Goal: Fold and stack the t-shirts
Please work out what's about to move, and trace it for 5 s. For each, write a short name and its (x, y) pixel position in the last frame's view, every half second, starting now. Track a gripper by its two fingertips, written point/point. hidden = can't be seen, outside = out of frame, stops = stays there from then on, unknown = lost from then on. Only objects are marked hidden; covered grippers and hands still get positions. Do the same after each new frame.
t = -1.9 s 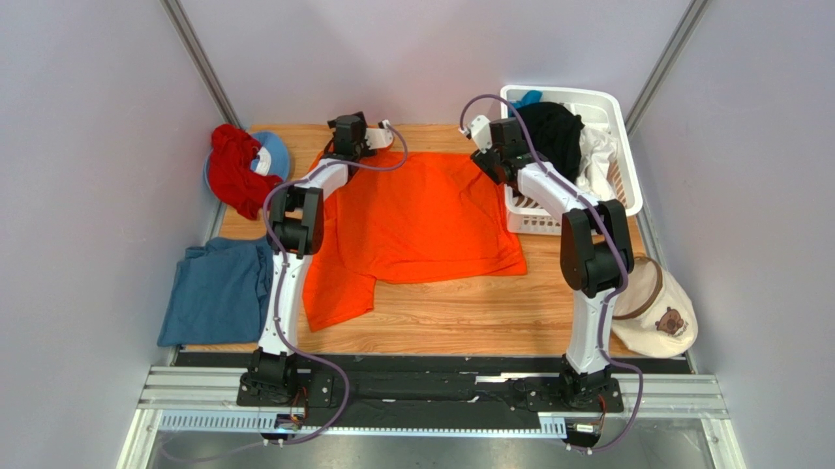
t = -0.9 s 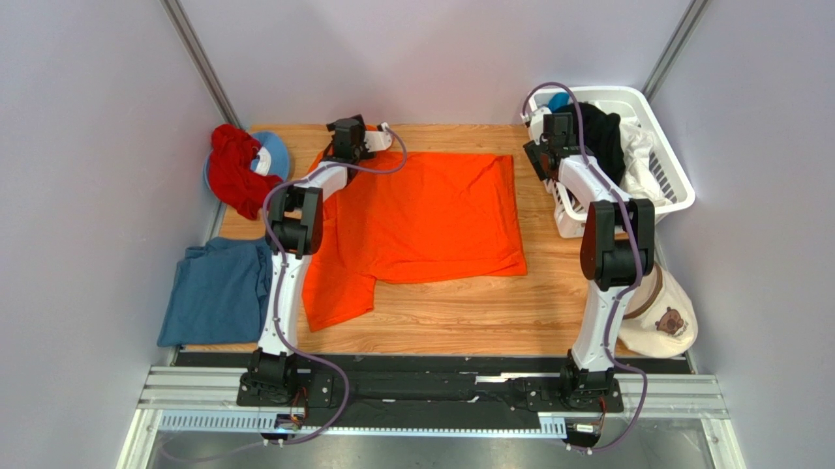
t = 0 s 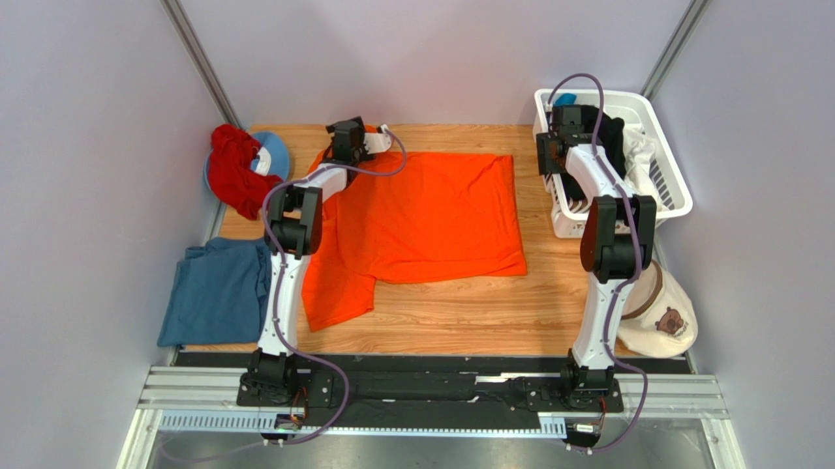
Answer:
left gripper: (326, 126)/(360, 117) (326, 128)/(360, 119) (325, 129)/(359, 120) (326, 142)/(356, 131) (350, 195)/(357, 182) (361, 254)/(356, 239) (354, 277)/(351, 261) (352, 254)/(348, 239) (347, 267)/(344, 252) (344, 254)/(341, 239) (343, 219)/(340, 204)
right gripper: (538, 133)/(541, 175) (536, 133)/(540, 175) (541, 124)/(545, 168) (533, 127)/(541, 172) (499, 201)/(524, 234) (481, 242)/(515, 270) stops

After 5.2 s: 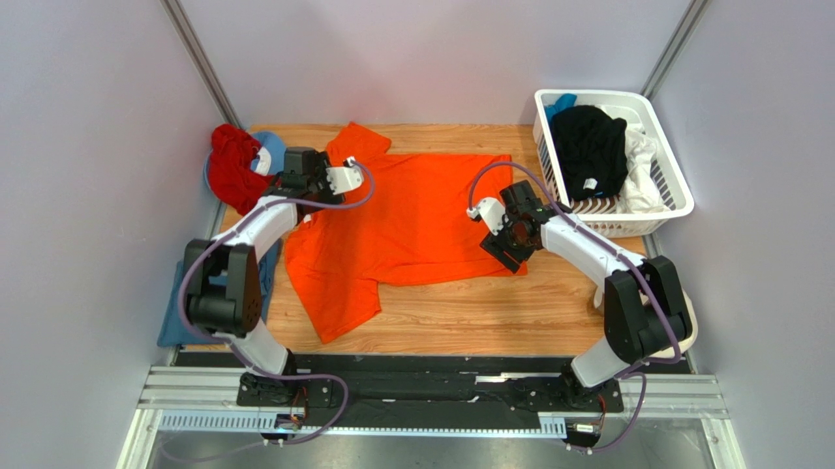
left gripper: (343, 202)/(339, 186) (351, 188)/(347, 174) (353, 183)/(349, 168) (354, 178)/(350, 164) (357, 177)/(354, 163) (366, 177)/(365, 163) (364, 177)/(362, 163) (356, 178)/(353, 163) (353, 180)/(350, 166) (352, 195)/(346, 180) (352, 218)/(345, 203)
right gripper: (481, 245)/(515, 271) (482, 245)/(516, 271) (485, 245)/(517, 273) (487, 241)/(519, 269) (487, 239)/(519, 268) (487, 238)/(519, 267) (487, 238)/(519, 267) (484, 229)/(516, 257) (470, 173)/(497, 202) (477, 193)/(506, 222) (486, 230)/(520, 257)

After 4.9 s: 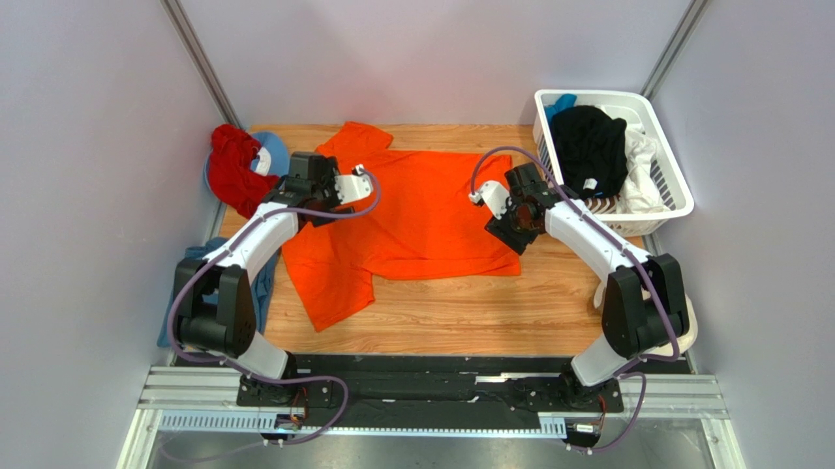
left gripper: (352, 212)/(344, 197) (352, 245)/(346, 228) (352, 249)/(346, 232) (352, 250)/(346, 233) (350, 266)/(346, 248) (348, 311)/(347, 289) (344, 330)/(344, 308) (344, 335)/(344, 312) (346, 333)/(345, 312) (335, 320)/(335, 315) (334, 320)/(334, 315)
right gripper: (487, 227)/(521, 254) (485, 245)/(518, 269) (482, 245)/(514, 268) (482, 239)/(512, 260) (487, 238)/(512, 257) (494, 241)/(514, 258) (498, 244)/(515, 259) (500, 246)/(516, 260) (505, 252)/(518, 262) (512, 258)/(520, 263) (522, 258)/(527, 261)

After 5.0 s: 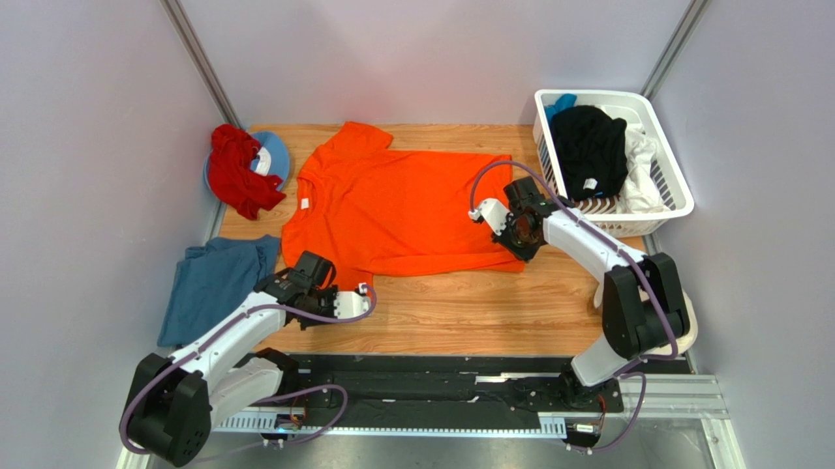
orange t-shirt: (394, 216) (399, 215) (403, 214) (403, 208) (404, 203) stops
left gripper: (334, 320)/(334, 315) (332, 310)/(332, 305) (333, 277)/(333, 271) (331, 229)/(329, 224) (333, 211)/(332, 206) (337, 196)/(336, 191) (337, 189)/(336, 184) (339, 184)/(338, 179) (343, 181)/(342, 176) (348, 177)/(347, 172) (350, 177)/(348, 171)
right gripper: (521, 258)/(526, 261) (536, 265)/(541, 267) (534, 261)/(539, 264) (524, 239)/(530, 241) (524, 225)/(530, 227) (521, 215)/(527, 217) (517, 211)/(523, 213) (515, 209)/(521, 212) (515, 208)/(521, 211) (514, 208)/(521, 211) (493, 193)/(518, 213)

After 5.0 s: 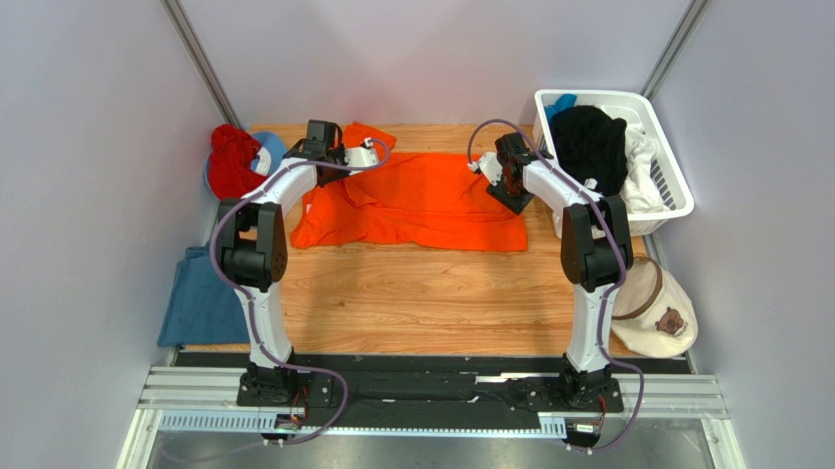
left gripper: (350, 177)/(348, 171) (356, 179)/(353, 168) (361, 184)/(355, 170) (370, 190)/(363, 173) (377, 194)/(368, 175) (382, 195)/(373, 177) (382, 197)/(375, 182) (376, 192)/(372, 185) (383, 184)/(380, 177) (386, 193)/(383, 183) (374, 205)/(370, 193)
right gripper: (491, 191)/(518, 214) (488, 195)/(519, 218) (489, 200)/(521, 223) (492, 203)/(523, 228) (491, 206)/(522, 232) (492, 208)/(523, 234) (492, 208)/(523, 234) (492, 209)/(523, 235) (492, 210)/(523, 236) (491, 210)/(523, 236) (485, 209)/(518, 235)

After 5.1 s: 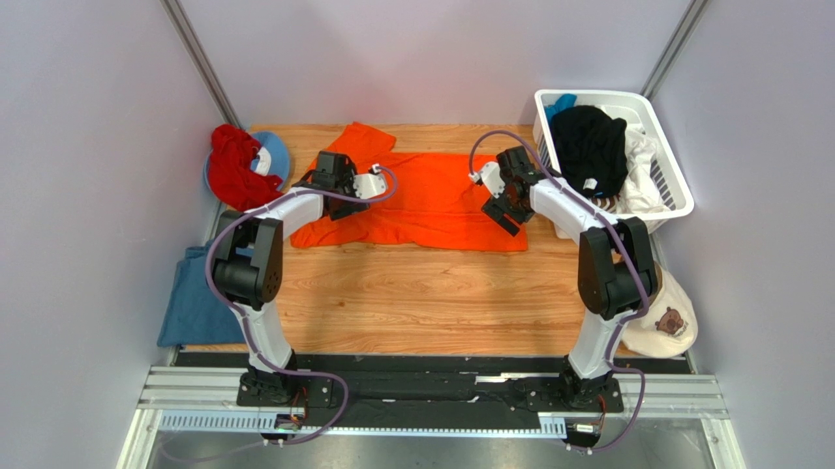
orange t-shirt: (404, 197) (404, 197) (404, 199) (405, 207) (406, 220) (408, 232) (408, 242) (408, 249) stops
left gripper: (369, 208)/(365, 195) (363, 221)/(359, 207) (360, 228)/(357, 214) (361, 242)/(359, 229) (363, 257)/(362, 244) (361, 270)/(360, 257) (356, 284)/(355, 271) (356, 288)/(354, 274) (359, 276)/(356, 260) (370, 216)/(362, 197) (373, 184)/(364, 165)
right gripper: (483, 208)/(515, 234) (472, 212)/(505, 236) (474, 218)/(506, 241) (478, 229)/(511, 252) (482, 244)/(517, 266) (485, 257)/(521, 279) (487, 267)/(523, 289) (487, 270)/(524, 293) (485, 259)/(521, 284) (478, 207)/(510, 236) (483, 179)/(509, 210)

